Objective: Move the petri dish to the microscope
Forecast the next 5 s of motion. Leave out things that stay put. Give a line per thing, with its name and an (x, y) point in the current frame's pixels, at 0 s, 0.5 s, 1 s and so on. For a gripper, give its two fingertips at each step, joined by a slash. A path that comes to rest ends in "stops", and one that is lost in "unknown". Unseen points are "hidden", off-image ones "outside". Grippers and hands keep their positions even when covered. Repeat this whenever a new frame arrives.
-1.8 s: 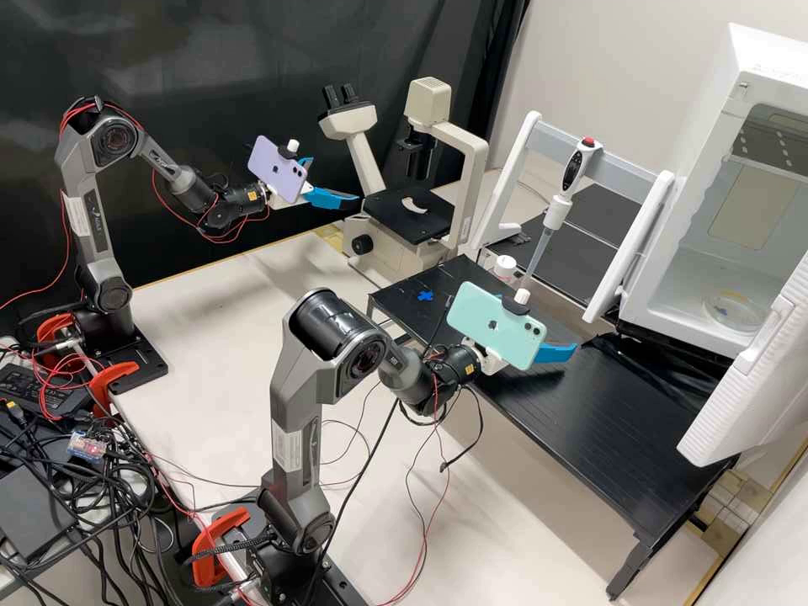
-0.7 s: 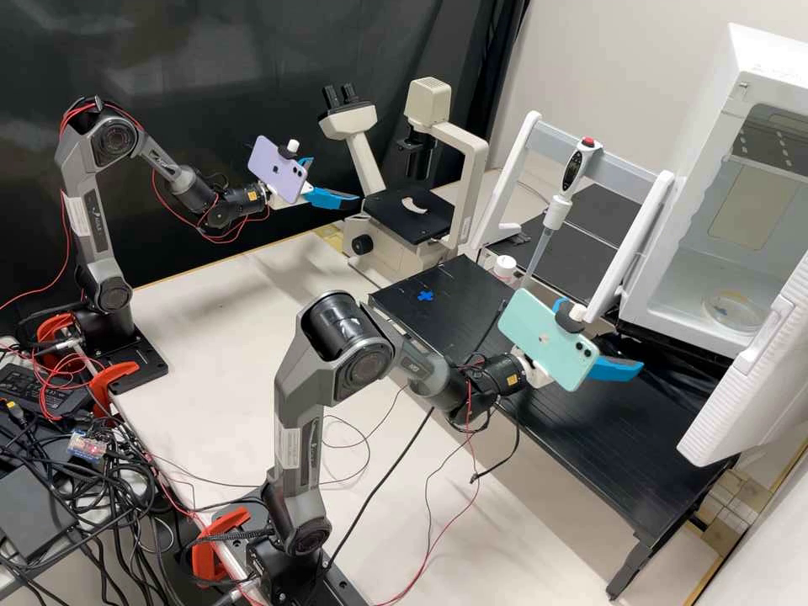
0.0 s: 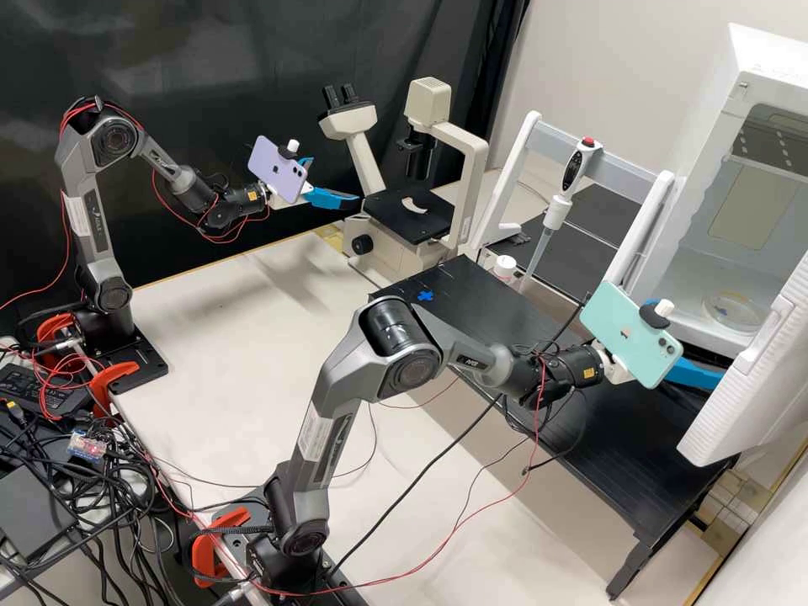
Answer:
robot's right gripper: (727, 376)/(665, 310) (750, 358)/(687, 297) (759, 345)/(693, 291) (751, 343)/(685, 288) (762, 354)/(697, 295) (786, 354)/(717, 295) (783, 336)/(713, 283) (775, 339)/(705, 288) (776, 340)/(706, 289) (780, 342)/(714, 289) (767, 333)/(725, 298)

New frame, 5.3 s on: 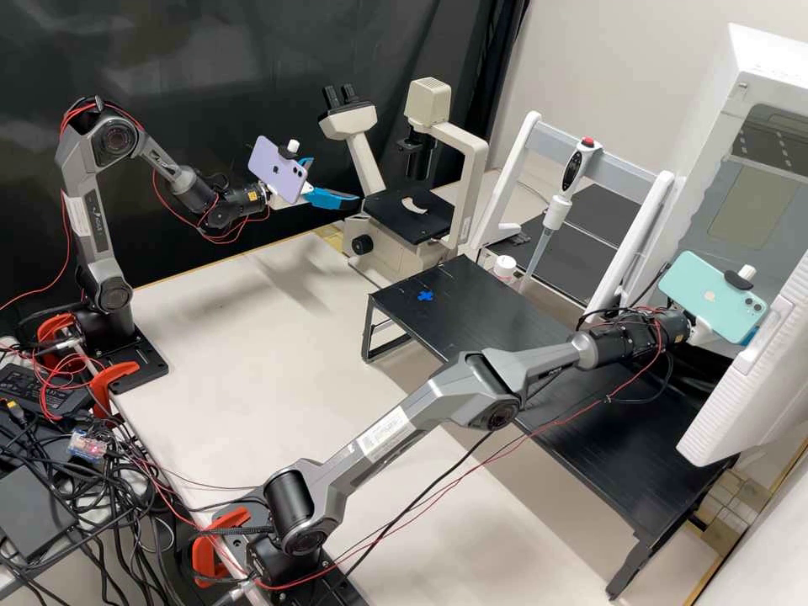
robot's right gripper: (765, 330)/(722, 295) (763, 331)/(721, 296) (763, 331)/(721, 296) (761, 334)/(719, 299) (761, 340)/(720, 302) (764, 337)/(721, 299) (762, 336)/(719, 298) (748, 343)/(703, 305) (720, 371)/(676, 330) (672, 376)/(626, 335) (606, 336)/(557, 302)

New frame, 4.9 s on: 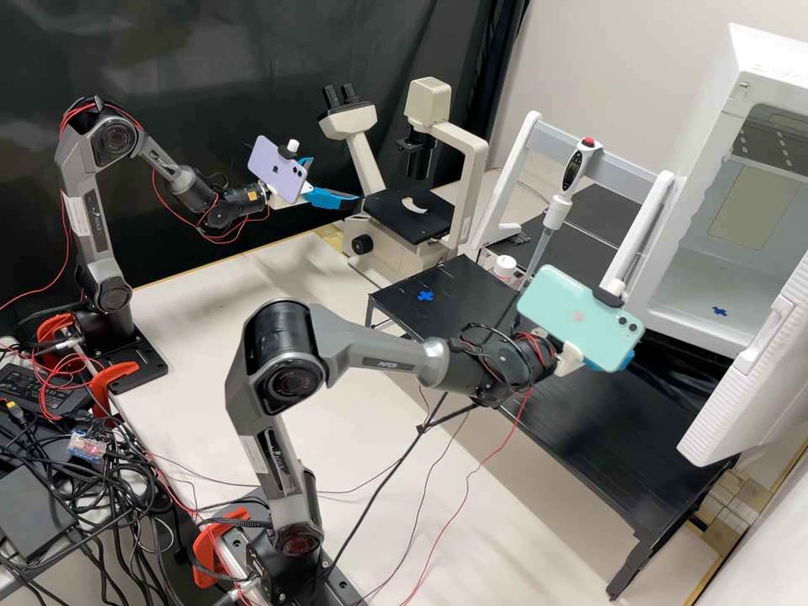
robot's right gripper: (623, 349)/(574, 313) (544, 288)/(493, 263) (530, 281)/(479, 258) (527, 280)/(477, 257) (516, 262)/(466, 241) (479, 222)/(429, 207) (466, 218)/(419, 203) (467, 218)/(420, 203) (447, 206)/(401, 195) (438, 185)/(392, 171) (418, 187)/(374, 174)

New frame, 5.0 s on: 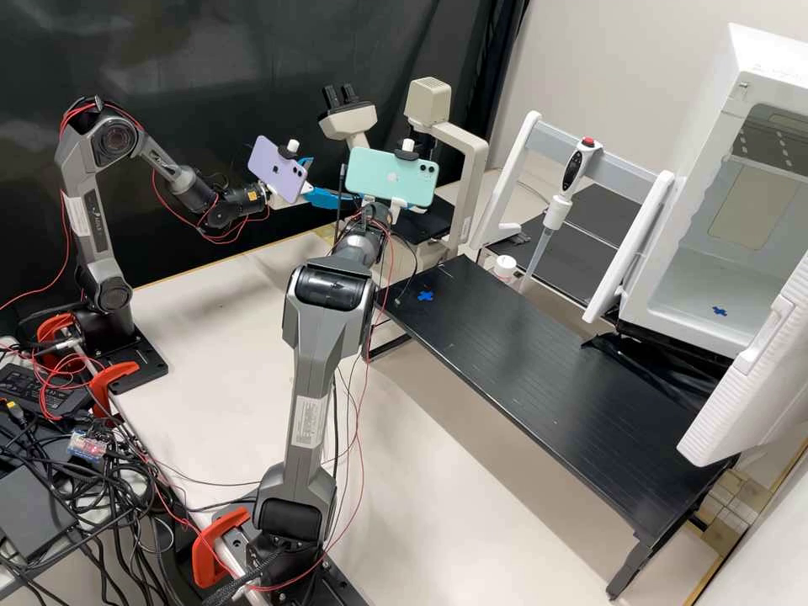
robot's right gripper: (418, 187)/(374, 174) (430, 205)/(389, 193) (428, 204)/(386, 195) (426, 205)/(385, 195) (424, 202)/(383, 191) (426, 199)/(386, 188) (429, 198)/(389, 187) (430, 198)/(390, 187) (433, 199)/(394, 189) (446, 206)/(385, 190) (448, 210)/(386, 194)

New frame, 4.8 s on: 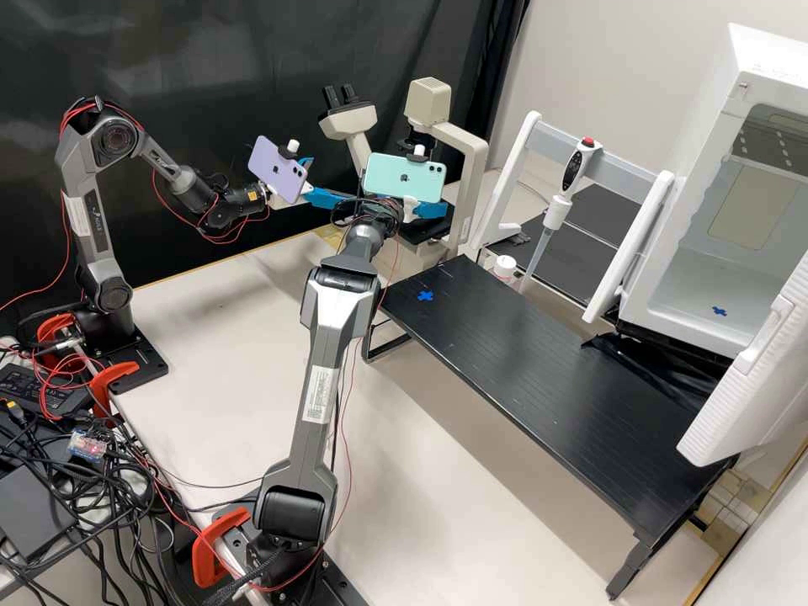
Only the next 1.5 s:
robot's right gripper: (448, 206)/(387, 190) (447, 213)/(385, 198) (449, 215)/(384, 201) (520, 223)/(450, 195)

